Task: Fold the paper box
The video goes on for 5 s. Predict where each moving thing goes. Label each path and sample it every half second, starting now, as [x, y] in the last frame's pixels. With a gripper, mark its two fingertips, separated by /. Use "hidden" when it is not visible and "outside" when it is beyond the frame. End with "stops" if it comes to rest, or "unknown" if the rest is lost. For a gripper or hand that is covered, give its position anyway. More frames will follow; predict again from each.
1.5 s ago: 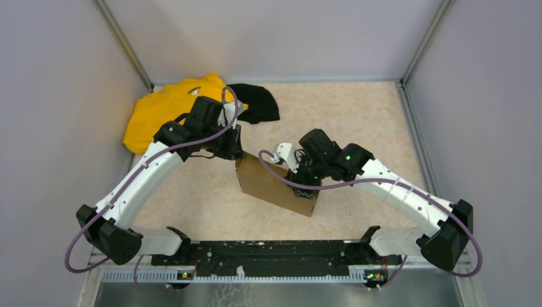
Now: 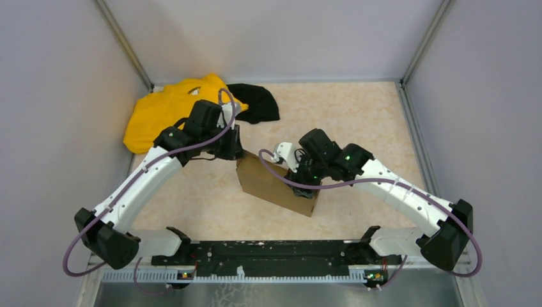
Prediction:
brown cardboard box: [277, 183] [277, 183] [276, 183] [274, 183] [272, 183] [269, 181] [264, 181] [262, 180] [261, 180] [262, 179] [270, 175]
robot's left gripper: [243, 155]/[246, 156] [242, 156]/[245, 156] [240, 157]/[243, 158] [238, 160]/[239, 160] [237, 160]/[237, 160] [230, 160]/[232, 160] [225, 163]/[226, 163] [223, 163]/[224, 163] [222, 162]/[224, 162] [223, 162]/[225, 162] [229, 162]/[231, 163]
robot's right gripper: [295, 193]/[300, 177] [295, 193]/[300, 177] [294, 192]/[299, 177] [293, 192]/[297, 177] [291, 191]/[296, 176] [286, 187]/[290, 172] [283, 185]/[285, 169] [281, 183]/[283, 168] [280, 183]/[282, 168] [278, 186]/[282, 165] [273, 172]/[284, 148]

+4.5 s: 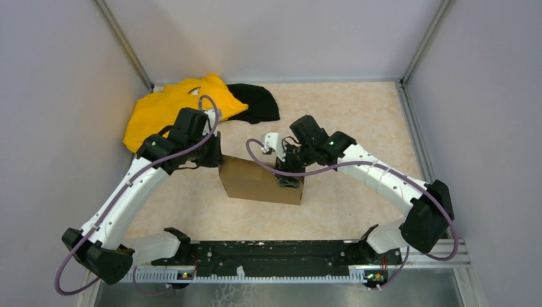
brown cardboard box: [262, 180] [269, 176] [272, 173] [273, 172] [274, 172] [275, 171] [277, 171] [278, 171] stops
robot's left gripper: [222, 162]/[224, 162] [228, 162]/[230, 163] [231, 164]/[233, 164] [231, 164]/[233, 164] [232, 163]/[234, 163] [234, 161]/[236, 161] [235, 161]/[237, 161] [238, 163]/[240, 162] [239, 165]/[241, 165] stops
robot's right gripper: [279, 185]/[282, 166] [273, 174]/[283, 151] [285, 141]/[306, 123] [267, 165]/[282, 153] [271, 169]/[279, 164] [272, 166]/[277, 164] [272, 165]/[277, 163] [273, 166]/[278, 164] [272, 166]/[277, 164] [276, 168]/[282, 165] [312, 131]/[320, 131]

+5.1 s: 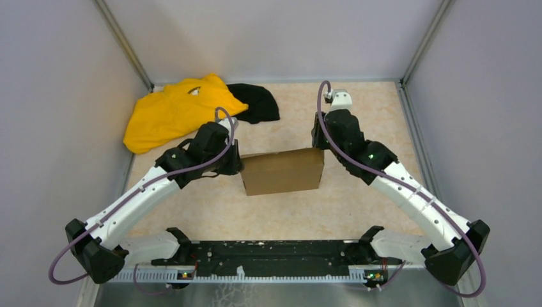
robot's left gripper: [241, 167]/[243, 167] [241, 167]/[243, 167] [239, 166]/[246, 167] [237, 172]/[248, 175] [240, 171]/[249, 174] [249, 157]/[252, 159] [258, 160]/[259, 160] [255, 165]/[257, 165] stops
robot's right gripper: [313, 131]/[321, 130] [315, 147]/[317, 147] [318, 153]/[319, 152] [317, 154]/[318, 154] [316, 152]/[317, 152] [315, 154]/[316, 154] [315, 154]/[316, 154] [315, 158]/[316, 158] [317, 158]/[318, 158] [321, 149]/[322, 149] [319, 172]/[319, 172]

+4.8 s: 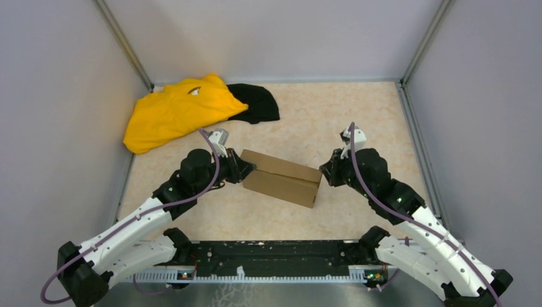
brown cardboard box: [281, 178] [281, 176] [277, 172] [272, 162] [270, 157] [270, 156] stops
robot's left gripper: [252, 165]/[254, 165] [254, 162]/[256, 162] [251, 157]/[254, 157] [246, 153]/[250, 153] [246, 154]/[251, 153] [246, 152]/[254, 152] [247, 151]/[255, 151] [238, 140]/[248, 141] [235, 140]/[235, 140] [235, 150]/[235, 150] [225, 132]/[236, 133]
robot's right gripper: [321, 166]/[321, 166] [315, 174]/[316, 173] [305, 168]/[305, 168] [295, 153]/[295, 153] [289, 135]/[289, 135] [309, 134]/[309, 134] [309, 142]/[309, 142] [310, 142]/[310, 142] [309, 141]/[309, 141] stops

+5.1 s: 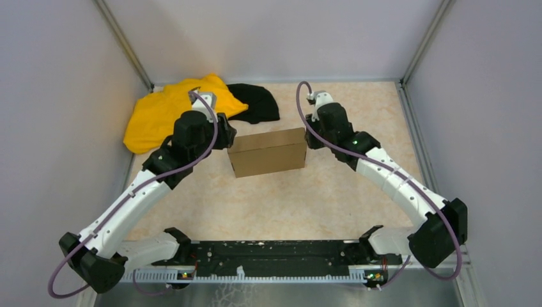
brown cardboard box: [268, 153] [268, 153] [267, 152] [268, 154] [272, 159] stops
robot's left gripper: [224, 130]/[235, 130] [230, 144]/[231, 144] [231, 149]/[232, 149] [232, 154]/[233, 154] [230, 187]/[233, 187] [220, 167]/[241, 164] [207, 140]/[230, 137] [187, 155]/[210, 151] [191, 159]/[212, 158] [188, 145]/[210, 146] [187, 145]/[209, 146]
robot's right gripper: [306, 136]/[308, 136] [298, 132]/[301, 131] [298, 137]/[301, 136] [302, 144]/[304, 144] [313, 186]/[315, 185] [304, 170]/[317, 167] [298, 140]/[322, 134] [348, 141]/[373, 146] [361, 155]/[386, 161] [355, 154]/[380, 158] [347, 151]/[372, 151]

